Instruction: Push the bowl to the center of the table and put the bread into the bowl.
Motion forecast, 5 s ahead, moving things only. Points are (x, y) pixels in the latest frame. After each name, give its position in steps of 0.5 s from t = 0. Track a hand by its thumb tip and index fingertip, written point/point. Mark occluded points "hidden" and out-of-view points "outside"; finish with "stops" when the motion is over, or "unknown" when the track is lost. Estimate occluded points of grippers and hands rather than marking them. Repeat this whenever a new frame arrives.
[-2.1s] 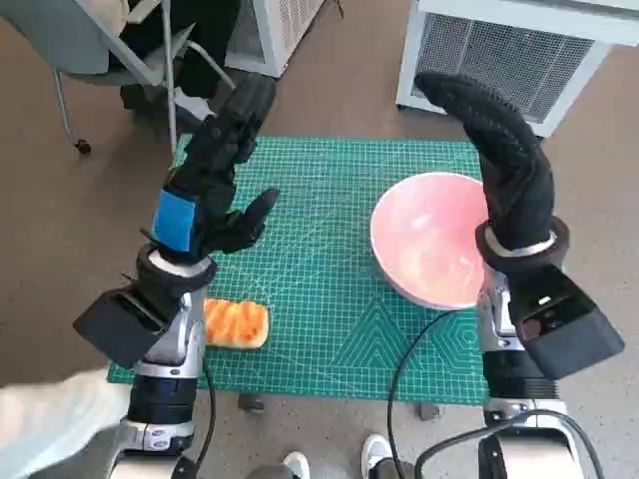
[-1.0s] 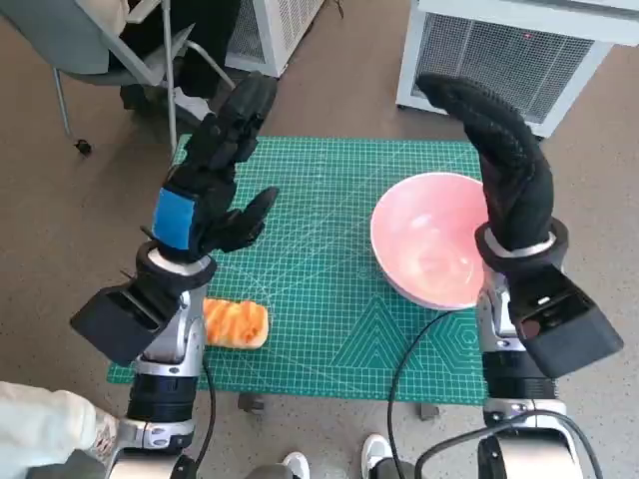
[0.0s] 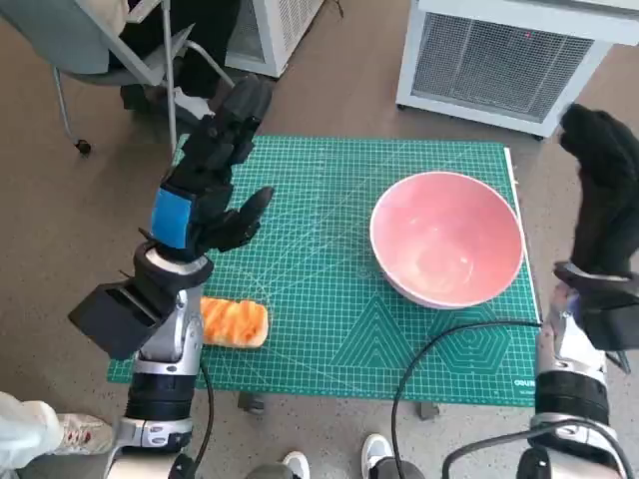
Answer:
pink bowl: (446, 241) (443, 241) (440, 241) (432, 241) (403, 241) (386, 240) (376, 239) stops
hand on the left: (270, 190)/(266, 85) (264, 189)/(258, 83) (257, 189)/(251, 81) (251, 189)/(243, 81) (244, 191)/(234, 85) (233, 197)/(222, 92) (219, 206)/(208, 102) (197, 230)/(185, 127) (192, 297)/(211, 210) (205, 341)/(235, 263) (219, 352)/(249, 280)
hand on the right: (628, 150)/(568, 115) (599, 169)/(544, 145) (570, 189)/(520, 175) (541, 201)/(494, 196) (515, 184)/(460, 184) (502, 168)/(445, 173) (499, 153)/(443, 161) (532, 112)/(463, 95) (563, 142)/(451, 68) (567, 170)/(433, 83) (565, 171)/(431, 89)

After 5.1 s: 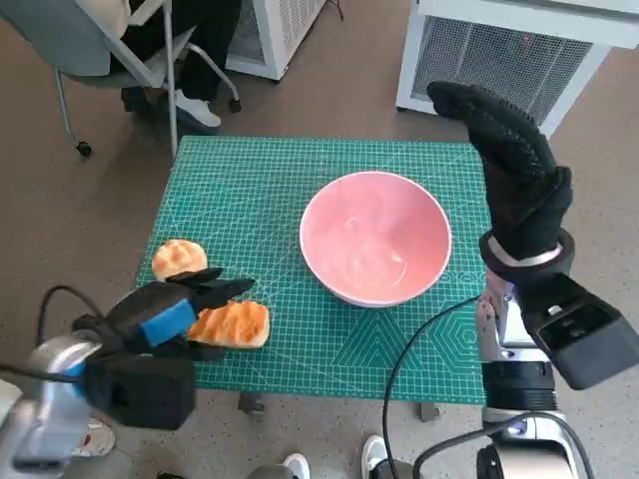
long ridged bread: (226, 322) (226, 321) (225, 319) (226, 296) (231, 237) (305, 185) (351, 194) (367, 219) (375, 237) (375, 248) (378, 254)
hand on the left: (222, 353)/(252, 282) (238, 347)/(264, 288) (239, 344)/(264, 298) (239, 325)/(263, 277) (243, 270)/(268, 213) (313, 218)/(345, 155) (356, 226)/(394, 174) (360, 245)/(402, 194) (337, 245)/(385, 176) (263, 232)/(302, 146) (178, 239)/(198, 155)
hand on the right: (564, 171)/(431, 89) (563, 169)/(430, 88) (564, 168)/(430, 88) (563, 169)/(430, 89) (564, 171)/(430, 91) (569, 171)/(436, 89) (579, 176)/(442, 90) (582, 182)/(444, 94) (581, 184)/(444, 95) (580, 185)/(444, 96) (577, 181)/(442, 96)

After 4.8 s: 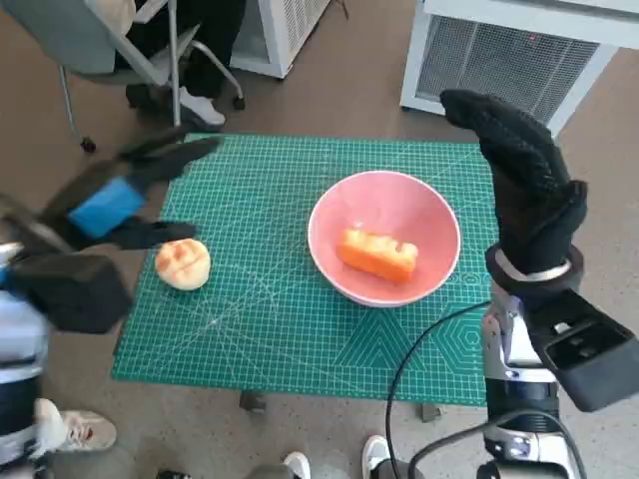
long ridged bread: (376, 254) (379, 253) (377, 254) (373, 255) (370, 256) (370, 256) (370, 256) (370, 256) (370, 256) (371, 263) (370, 266)
round bread bun: (180, 264) (180, 264) (180, 264) (180, 264) (178, 266) (177, 251) (200, 203) (257, 162) (337, 177) (370, 191) (382, 212)
hand on the left: (193, 231)/(217, 143) (155, 250)/(171, 174) (168, 268)/(183, 200) (183, 277)/(203, 224) (182, 280)/(207, 242) (187, 261)/(203, 233) (215, 216)/(227, 186) (269, 182)/(288, 147) (342, 202)/(377, 163) (370, 215)/(418, 155) (378, 198)/(418, 112)
hand on the right: (580, 185)/(444, 97) (571, 176)/(439, 95) (569, 170)/(435, 90) (574, 169)/(436, 87) (579, 171)/(438, 86) (577, 171)/(437, 86) (577, 170)/(437, 85) (580, 169)/(439, 85) (581, 173)/(439, 87) (584, 178)/(442, 90) (588, 178)/(447, 89)

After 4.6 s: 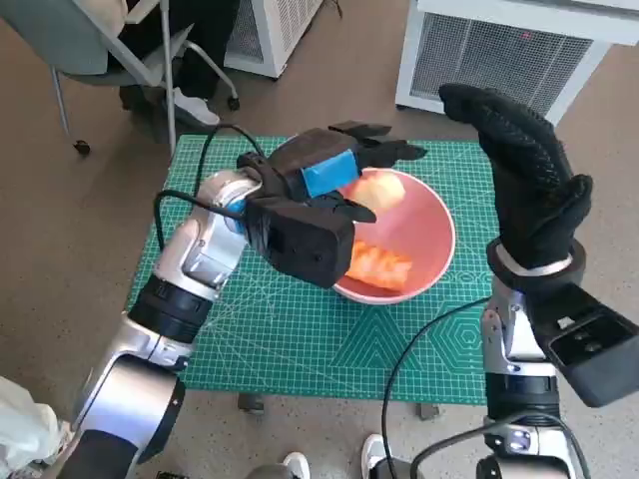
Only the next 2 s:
round bread bun: (374, 194) (384, 217) (390, 231) stops
hand on the left: (373, 218)/(424, 153) (379, 193)/(417, 102) (371, 168)/(386, 54) (336, 157)/(330, 32) (308, 160)/(306, 38)
hand on the right: (585, 180)/(443, 91) (588, 178)/(448, 88) (594, 167)/(452, 75) (597, 141)/(451, 48) (592, 125)/(445, 33)

